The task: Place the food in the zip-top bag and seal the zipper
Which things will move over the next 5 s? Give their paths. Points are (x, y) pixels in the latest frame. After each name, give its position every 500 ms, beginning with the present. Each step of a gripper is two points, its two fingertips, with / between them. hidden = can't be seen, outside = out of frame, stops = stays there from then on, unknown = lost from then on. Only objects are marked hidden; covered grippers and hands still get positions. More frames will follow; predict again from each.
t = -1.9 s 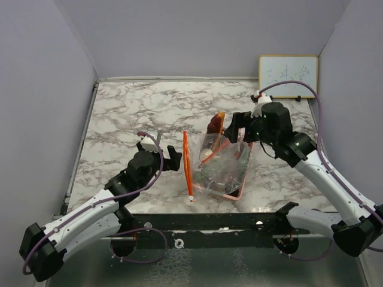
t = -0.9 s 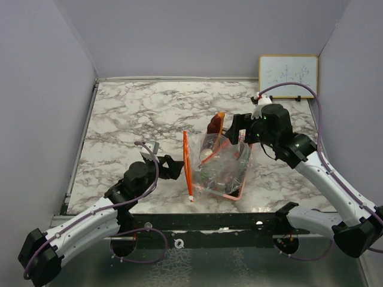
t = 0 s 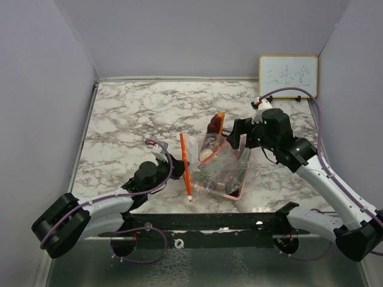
clear zip-top bag with orange zipper: (212, 165) (185, 145) (168, 147) (166, 149) (167, 150) (174, 152) (181, 154) (182, 153) (180, 150) (172, 142) (169, 144)
clear zip-top bag with orange zipper: (225, 161) (225, 161) (226, 160) (263, 127) (286, 146) (290, 155) stops
robot's left gripper: (188, 162)/(189, 162) (171, 141)/(171, 141) (154, 145)/(155, 145) (156, 146)/(157, 145) (156, 146)/(156, 146) (164, 148)/(164, 148) (176, 149)/(177, 149) (177, 146)/(178, 146) (174, 143)/(175, 143) (153, 132)/(153, 132) (147, 140)/(148, 140)
robot's right gripper: (228, 138)/(248, 134) (238, 142)/(261, 141) (243, 154)/(250, 154) (276, 121)/(277, 122) (284, 148)/(293, 154) (259, 130)/(282, 138) (215, 121)/(237, 123) (173, 140)/(194, 135) (183, 140)/(198, 138) (199, 143)/(205, 143) (195, 146)/(201, 145)

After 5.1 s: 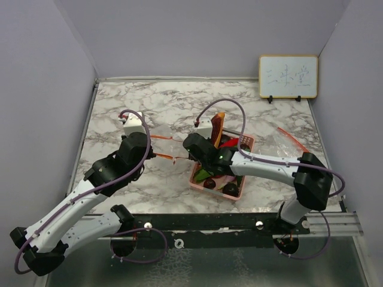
clear zip-top bag with orange zipper: (168, 145) (170, 158) (171, 158) (171, 158) (170, 158) (172, 158) (176, 154) (179, 152) (180, 153) (180, 150) (176, 151)
dark red meat slice with orange rind: (212, 138) (212, 138) (212, 138) (212, 138) (213, 139) (218, 141) (213, 129) (196, 133) (190, 145) (185, 148) (178, 150)
white garlic bulb: hidden hidden (211, 157) (211, 157) (215, 160) (223, 179) (214, 181) (214, 181) hidden hidden hidden
robot's left gripper: (148, 140)/(148, 140) (154, 148)/(155, 148) (154, 147)/(155, 147) (155, 148)/(155, 148) (155, 147)/(155, 147) (156, 149)/(156, 149) (164, 143)/(164, 143) (168, 140)/(169, 140) (171, 139)/(171, 139) (173, 126)/(174, 126) (177, 122)/(177, 122)
robot's right gripper: (191, 147)/(198, 146) (180, 149)/(200, 143) (197, 128)/(221, 130) (206, 122)/(227, 126) (215, 124)/(220, 125) (223, 115)/(227, 116) (216, 108)/(219, 108) (202, 116)/(205, 116) (190, 130)/(194, 130) (183, 136)/(187, 135) (177, 135)/(181, 134)

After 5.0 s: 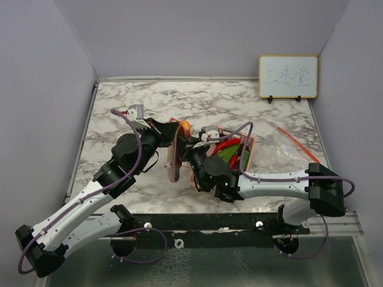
clear zip-top bag with orange zipper: (176, 151) (174, 151) (171, 150) (170, 150) (169, 151) (166, 151) (164, 151) (159, 145) (159, 152) (164, 159) (164, 159)
dark red meat slice with orange rind: (178, 150) (176, 149) (174, 148) (173, 148) (171, 148) (168, 149) (165, 149) (152, 146) (143, 156) (154, 163) (153, 164)
robot's left gripper: (177, 122)/(177, 122) (172, 128)/(172, 128) (166, 130)/(166, 130) (165, 129)/(165, 129) (162, 130)/(162, 130) (158, 132)/(158, 132) (156, 133)/(156, 133) (145, 134)/(146, 134) (138, 130)/(138, 130) (146, 144)/(146, 144) (142, 138)/(142, 138)
robot's right gripper: (177, 135)/(181, 134) (168, 139)/(185, 134) (189, 157)/(203, 151) (184, 157)/(196, 153) (181, 152)/(184, 151) (176, 151)/(187, 146) (176, 153)/(177, 152) (167, 125)/(168, 125) (185, 135)/(186, 135) (184, 149)/(201, 143) (203, 147)/(226, 146)

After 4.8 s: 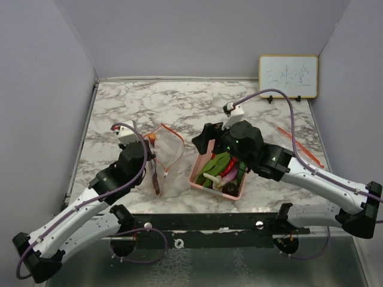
clear zip-top bag with orange zipper: (164, 159) (163, 158) (166, 160) (165, 160) (165, 160) (165, 160) (168, 159) (171, 158) (172, 160) (169, 159) (168, 159)
dark red meat slice with orange rind: (153, 164) (152, 163) (155, 164) (154, 165) (154, 165) (154, 165) (157, 163) (161, 161) (162, 160) (163, 155) (164, 153)
green leafy vegetable: (215, 167) (215, 167) (215, 167) (214, 167) (209, 158) (204, 148) (198, 176) (194, 191) (181, 182) (176, 172) (173, 172)
robot's left gripper: (146, 140)/(147, 140) (148, 138)/(148, 138) (151, 138)/(152, 138) (150, 139)/(151, 139) (150, 141)/(150, 141) (150, 141)/(151, 141) (155, 140)/(155, 140) (158, 138)/(158, 138) (160, 139)/(160, 139) stops
robot's right gripper: (193, 139)/(213, 134) (209, 154)/(231, 155) (210, 162)/(228, 163) (215, 163)/(220, 163) (220, 152)/(223, 153) (210, 148)/(212, 147) (198, 184)/(197, 182) (195, 186)/(194, 186) (183, 176)/(185, 177) (179, 145)/(188, 148) (202, 152)/(214, 145)

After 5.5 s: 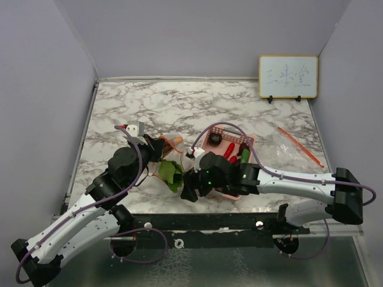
clear zip-top bag with orange zipper: (168, 160) (164, 160) (160, 161) (161, 163) (163, 162) (165, 161) (166, 161) (168, 160) (169, 160) stops
dark red meat slice with orange rind: (165, 152) (162, 152) (159, 153) (158, 155) (158, 157) (158, 159) (158, 161) (158, 163) (157, 164) stops
green leafy vegetable: (171, 174) (164, 173) (156, 172) (156, 173) (160, 171) (164, 169) (168, 167) (171, 165) (175, 163) (178, 162) (179, 163)
robot's left gripper: (163, 138)/(164, 138) (162, 138)/(163, 138) (158, 140)/(158, 140) (163, 144)/(164, 144) (160, 141)/(161, 141) (159, 140)/(159, 140) (154, 143)/(154, 143) (150, 137)/(150, 137) (159, 145)/(159, 145) (159, 144)/(160, 144) (164, 143)/(164, 143)
robot's right gripper: (182, 194)/(192, 185) (174, 174)/(185, 170) (167, 161)/(174, 159) (171, 150)/(180, 148) (180, 165)/(189, 162) (179, 166)/(183, 165) (169, 146)/(171, 145) (180, 148)/(181, 148) (180, 151)/(183, 149) (183, 152)/(193, 145) (171, 163)/(183, 151)

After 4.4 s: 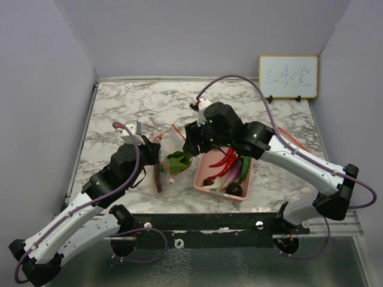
clear zip-top bag with orange zipper: (171, 159) (171, 160) (171, 161) (171, 161) (172, 162) (172, 163) (172, 163) (173, 164) stops
green leafy vegetable: (178, 162) (179, 163) (180, 163) (180, 164) (181, 164) (182, 165) (182, 165) (183, 166) stops
robot's left gripper: (159, 144)/(159, 144) (163, 143)/(163, 143) (163, 144)/(164, 144) (165, 146)/(165, 146) (165, 148)/(165, 148) (165, 147)/(165, 147) (172, 149)/(172, 149) (173, 145)/(173, 145) (175, 146)/(176, 146) (173, 151)/(173, 151) (170, 147)/(171, 147)
robot's right gripper: (183, 149)/(193, 143) (171, 163)/(182, 152) (175, 165)/(186, 152) (177, 187)/(182, 173) (171, 186)/(172, 182) (182, 165)/(182, 164) (182, 153)/(183, 152) (169, 159)/(170, 158) (167, 173)/(178, 160) (166, 173)/(172, 167) (180, 164)/(186, 158)

